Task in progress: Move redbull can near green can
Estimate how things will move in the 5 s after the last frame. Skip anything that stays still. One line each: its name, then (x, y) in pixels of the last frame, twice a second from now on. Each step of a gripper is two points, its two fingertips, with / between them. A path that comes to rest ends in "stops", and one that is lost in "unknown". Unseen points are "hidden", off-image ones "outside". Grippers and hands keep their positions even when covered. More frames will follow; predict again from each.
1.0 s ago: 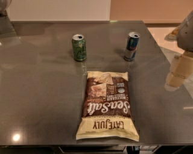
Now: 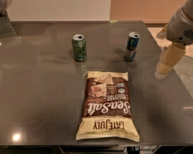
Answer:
blue and silver Red Bull can: (132, 47) (132, 47) (132, 47) (132, 47) (132, 47) (132, 47) (131, 46) (127, 45) (119, 43) (108, 43) (102, 45)
robot gripper with tan fingers: (159, 76)/(157, 36) (148, 67)/(150, 33) (140, 60)/(146, 30) (136, 56)/(142, 30) (132, 53)/(139, 31) (129, 50)/(135, 33) (128, 48)/(132, 37) (125, 45)/(127, 39) (117, 42)/(119, 36) (107, 42)/(109, 37) (100, 44)/(102, 38)

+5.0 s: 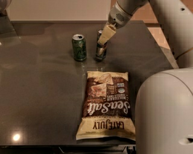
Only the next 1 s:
blue and silver Red Bull can: (102, 45) (99, 47) (96, 48)
robot gripper with tan fingers: (100, 44)/(102, 38) (97, 46)/(99, 40) (94, 47)/(97, 42)

